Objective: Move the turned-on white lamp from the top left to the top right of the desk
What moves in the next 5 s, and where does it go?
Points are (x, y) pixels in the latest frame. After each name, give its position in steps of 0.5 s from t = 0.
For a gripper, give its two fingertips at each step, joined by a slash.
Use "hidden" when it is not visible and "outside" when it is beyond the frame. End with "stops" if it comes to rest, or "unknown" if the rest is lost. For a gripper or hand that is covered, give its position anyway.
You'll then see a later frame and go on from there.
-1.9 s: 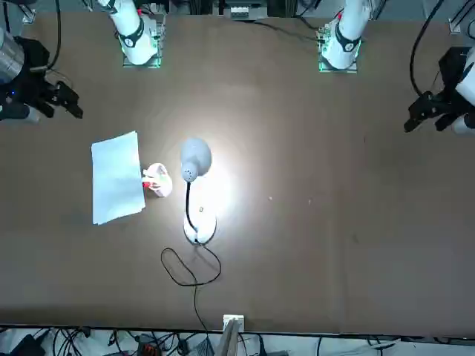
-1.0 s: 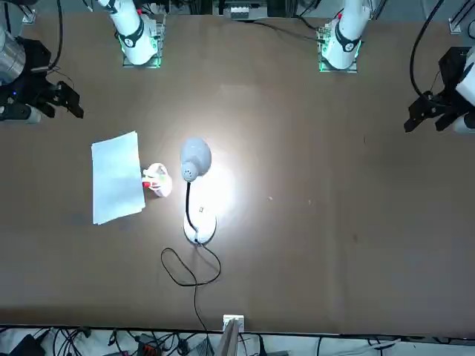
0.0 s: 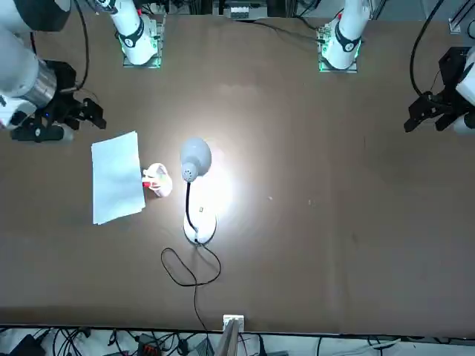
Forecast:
white gooseneck desk lamp: (198, 191) (198, 191) (198, 191) (198, 191) (198, 191) (198, 191) (198, 191) (197, 192) (172, 201) (124, 218) (72, 233)
left gripper: (76, 129)/(104, 128) (134, 126)/(161, 124) (163, 130)/(189, 130) (177, 138)/(203, 140) (177, 151)/(203, 153) (177, 163)/(203, 167) (178, 170)/(201, 174) (177, 174)/(200, 179) (147, 186)/(170, 194) (89, 207)/(111, 219) (45, 222)/(67, 238)

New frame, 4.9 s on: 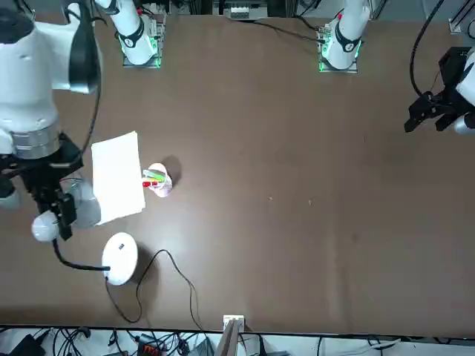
white gooseneck desk lamp: (88, 231) (26, 238) (16, 234) (31, 213) (33, 211) (35, 208) (37, 206) (43, 208) (47, 207) (50, 202) (54, 197)
left gripper: (45, 222)/(67, 238) outside outside (0, 215)/(3, 231) (0, 212)/(4, 227) (0, 208)/(4, 224) (0, 205)/(5, 220) (2, 207)/(13, 221) (9, 205)/(21, 219) (18, 198)/(30, 212) (26, 192)/(37, 207)

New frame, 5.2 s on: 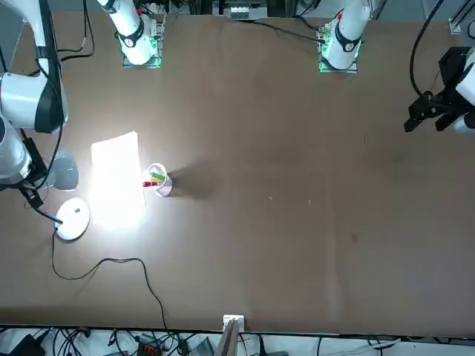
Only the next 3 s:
left gripper: (28, 191)/(39, 207) (19, 181)/(27, 197) (8, 166)/(18, 181) (18, 160)/(27, 171) (33, 150)/(43, 157) (35, 137)/(54, 142) (38, 124)/(65, 126)

